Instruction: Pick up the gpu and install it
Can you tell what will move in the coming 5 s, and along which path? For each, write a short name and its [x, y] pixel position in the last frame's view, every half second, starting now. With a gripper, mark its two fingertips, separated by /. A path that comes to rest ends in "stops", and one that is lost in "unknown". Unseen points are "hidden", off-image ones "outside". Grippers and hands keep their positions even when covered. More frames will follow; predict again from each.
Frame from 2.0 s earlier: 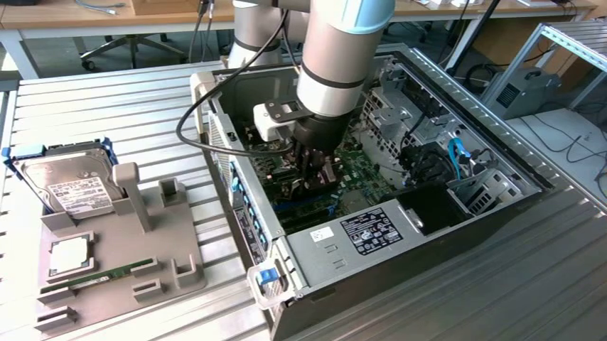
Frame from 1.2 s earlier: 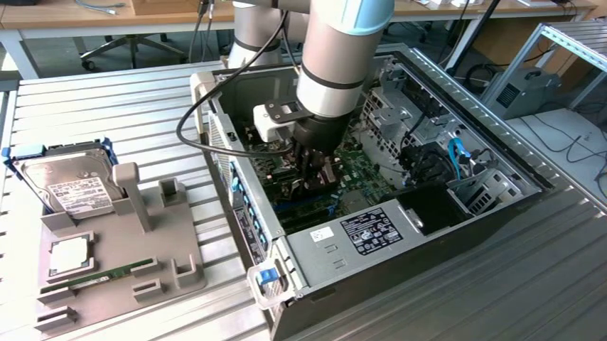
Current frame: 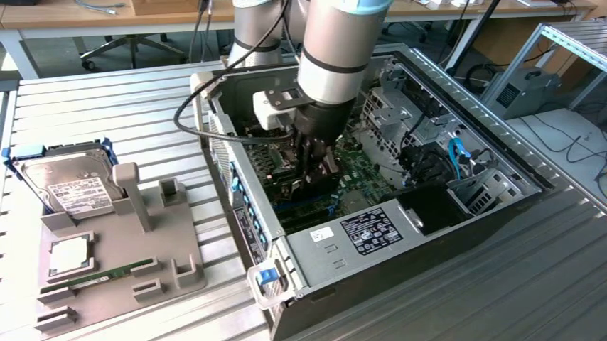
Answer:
gripper: [301, 175]/[307, 186] [302, 162]/[308, 173] [306, 164]/[307, 165] [313, 163]/[313, 164] [316, 163]/[316, 163] [316, 163]/[316, 163] [316, 163]/[316, 163] [316, 163]/[316, 163] [311, 165]/[311, 165] [307, 169]/[307, 169] [298, 174]/[298, 174]

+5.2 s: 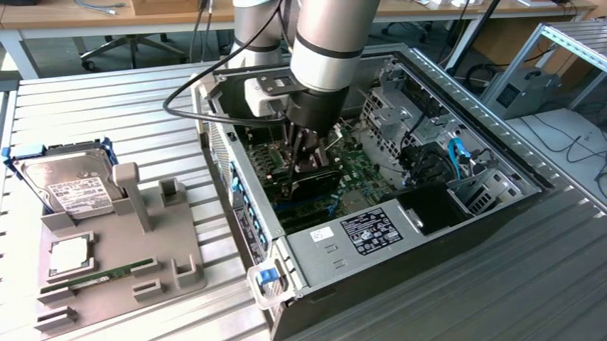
gripper: [296, 175]/[296, 176] [290, 178]/[290, 179] [287, 182]/[287, 182] [286, 183]/[287, 184] [287, 185]/[287, 185] [285, 182]/[286, 182] [285, 181]/[285, 182] [285, 183]/[285, 183] [285, 184]/[285, 184] [285, 182]/[285, 182] [286, 176]/[287, 177]

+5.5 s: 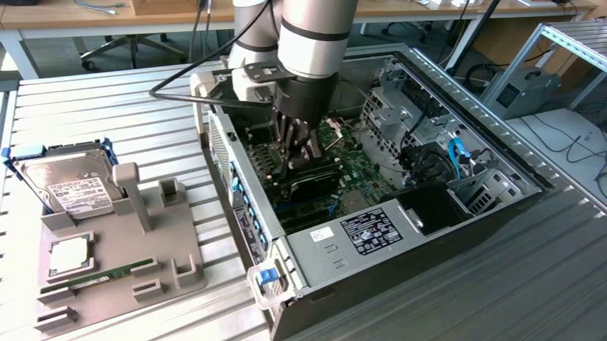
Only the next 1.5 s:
gripper: [290, 174]/[290, 174] [298, 172]/[298, 172] [307, 169]/[308, 169] [318, 166]/[318, 166]

